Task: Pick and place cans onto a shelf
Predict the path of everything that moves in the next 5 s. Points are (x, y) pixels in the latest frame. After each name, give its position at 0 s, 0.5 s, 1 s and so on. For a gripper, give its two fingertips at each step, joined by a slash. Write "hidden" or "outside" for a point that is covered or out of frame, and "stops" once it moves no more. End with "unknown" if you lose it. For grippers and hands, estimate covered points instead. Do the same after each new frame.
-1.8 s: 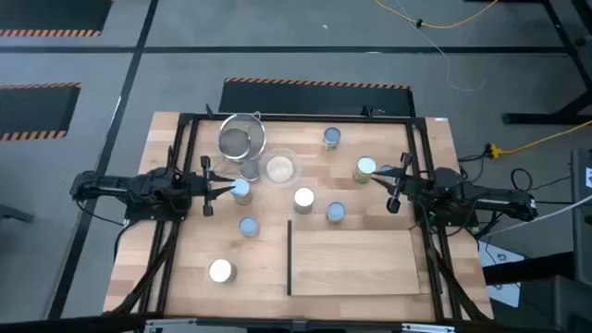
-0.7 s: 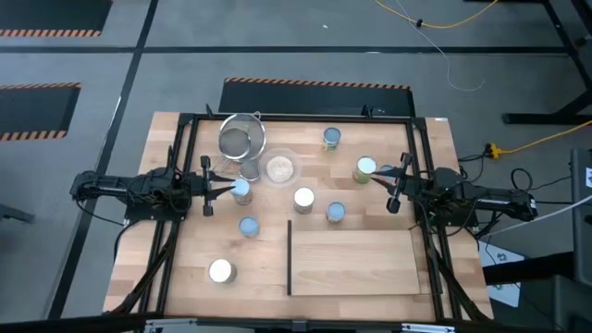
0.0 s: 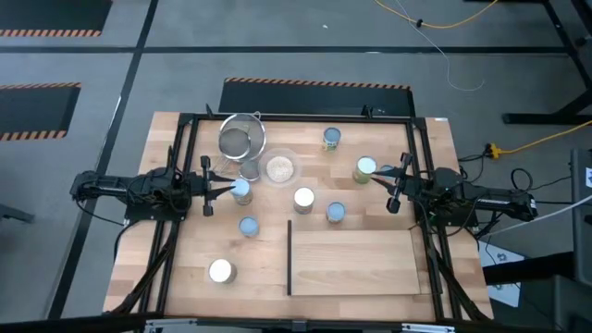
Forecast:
robot's left gripper: (236, 182)/(236, 187) (236, 182)/(236, 187) (231, 164)/(232, 172) (223, 151)/(225, 159) (235, 149)/(240, 157) (225, 170)/(231, 176) (227, 176)/(234, 181) (228, 180)/(235, 186) (231, 182)/(232, 183) stops

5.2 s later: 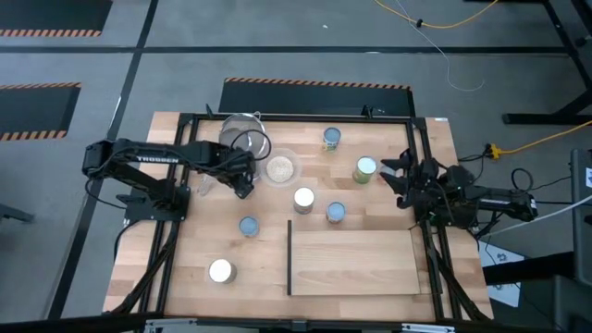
can with blue and yellow label: (245, 183) (256, 180) (264, 179) (271, 178) (277, 177) (278, 183) (276, 190) (275, 196) (274, 203) stops
robot's left gripper: (238, 178)/(238, 178) (248, 171)/(248, 171) (253, 169)/(253, 169) (259, 168)/(259, 168) (264, 166)/(264, 166) (265, 173)/(265, 173) (268, 187)/(268, 187) (268, 192)/(268, 192) (269, 189)/(272, 192) (248, 171)/(251, 175) (237, 170)/(240, 174)
robot's right gripper: (381, 172)/(381, 160) (370, 158)/(372, 146) (311, 150)/(316, 138) (292, 165)/(293, 152) (277, 168)/(278, 156) (277, 169)/(278, 157) (281, 174)/(282, 162) (282, 174)/(283, 162) (282, 174)/(283, 162) (278, 177)/(277, 164) (273, 186)/(272, 174)

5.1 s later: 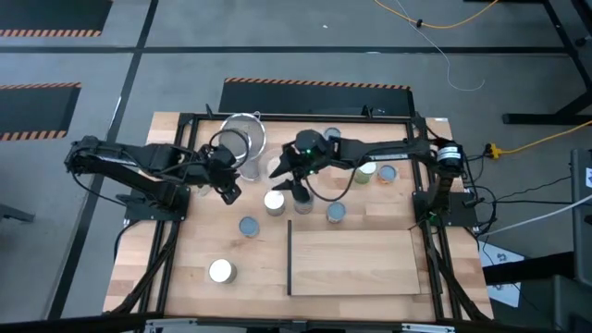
can with blue and yellow label: (274, 203) (274, 203) (274, 203) (274, 202) (275, 202) (279, 203) (295, 187) (327, 212) (359, 238) (360, 257) (356, 260)
robot's right gripper: (273, 190)/(270, 178) (271, 196)/(269, 185) (272, 192)/(271, 182) (274, 195)/(274, 185) (274, 191)/(274, 189) (276, 188)/(276, 188) (296, 170)/(296, 170) (338, 178)/(338, 178) (366, 220)/(366, 220) (366, 243)/(366, 243) (363, 245)/(363, 244)

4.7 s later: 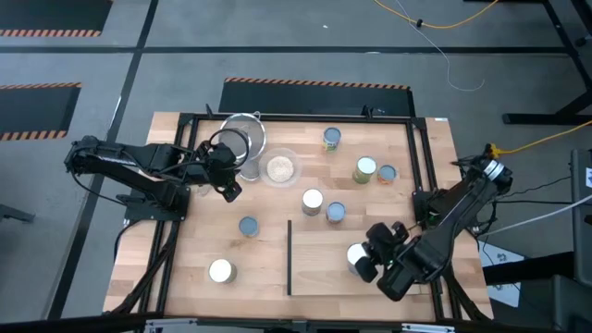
can with blue and yellow label: (357, 259) (355, 260) (354, 261) (354, 262) (354, 261) (354, 258) (354, 258) (354, 258) (354, 258) (357, 258) (374, 263)
robot's right gripper: (363, 244)/(363, 244) (362, 245)/(363, 244) (363, 246)/(365, 245) (362, 248)/(366, 243) (362, 250)/(366, 245) (362, 252)/(367, 247) (369, 274)/(368, 266) (369, 270)/(366, 262) (365, 270)/(363, 263) (364, 268)/(364, 267) (379, 272)/(379, 272)

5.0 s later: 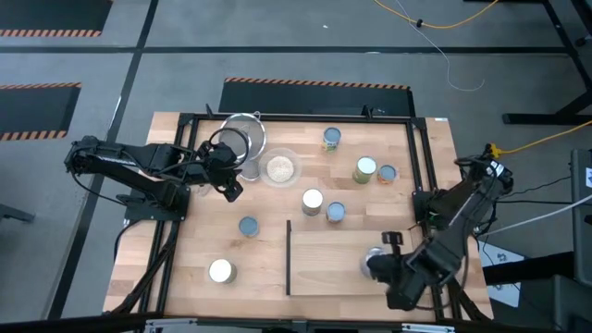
can with blue and yellow label: (374, 263) (385, 265) (397, 268) (399, 268) stops
robot's left gripper: (240, 166)/(243, 170) (240, 166)/(243, 170) (240, 166)/(243, 170) (240, 166)/(243, 170) (240, 166)/(243, 170) (240, 166)/(243, 170) (240, 166)/(243, 170) (246, 169)/(248, 173) (258, 190)/(261, 194) (273, 193)/(274, 198) (272, 193)/(274, 198)
robot's right gripper: (379, 272)/(379, 272) (401, 280)/(401, 280) (402, 278)/(402, 278) (402, 279)/(402, 277) (405, 280)/(406, 278) (405, 283)/(406, 274) (406, 281)/(406, 272) (384, 234)/(384, 225) (385, 191)/(385, 183) (373, 180)/(372, 173) (374, 176)/(371, 170)

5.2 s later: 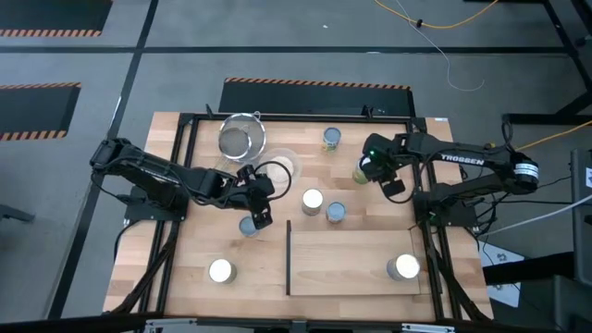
can with green label: (364, 170) (364, 170) (363, 169) (364, 168) (367, 177) (376, 199) (388, 223) (393, 239) hidden hidden hidden
robot's right gripper: (375, 176)/(372, 170) (375, 175)/(373, 168) (374, 175)/(372, 170) (370, 172)/(370, 172) (370, 174)/(370, 174) (384, 203)/(384, 203) (397, 229)/(397, 229) (395, 237)/(395, 237) (394, 245)/(394, 245) stops

